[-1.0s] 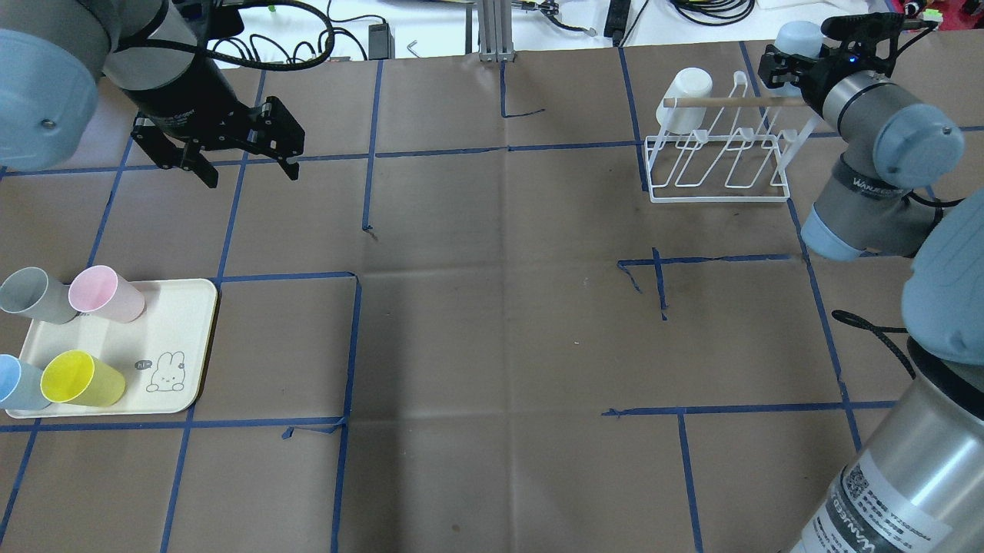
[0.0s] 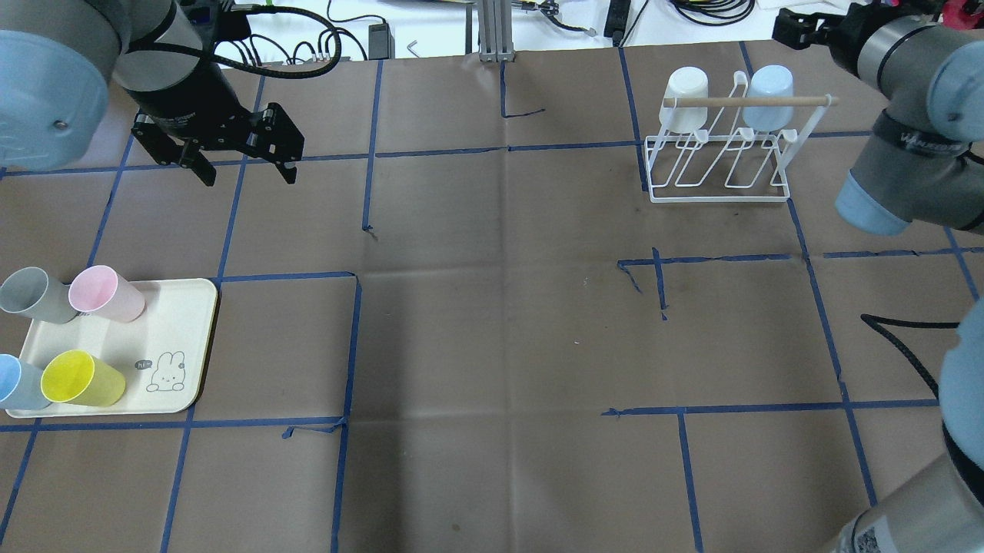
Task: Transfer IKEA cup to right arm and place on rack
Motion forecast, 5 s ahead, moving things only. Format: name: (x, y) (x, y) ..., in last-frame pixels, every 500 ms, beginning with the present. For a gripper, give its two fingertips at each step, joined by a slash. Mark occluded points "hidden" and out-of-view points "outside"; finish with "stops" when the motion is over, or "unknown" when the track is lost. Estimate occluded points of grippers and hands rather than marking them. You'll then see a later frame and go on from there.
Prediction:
robot's right gripper: (785, 12)/(849, 8) (780, 2)/(849, 0) (738, 46)/(811, 46) (731, 130)/(808, 141) (701, 195)/(787, 204) (680, 159)/(764, 167) stops

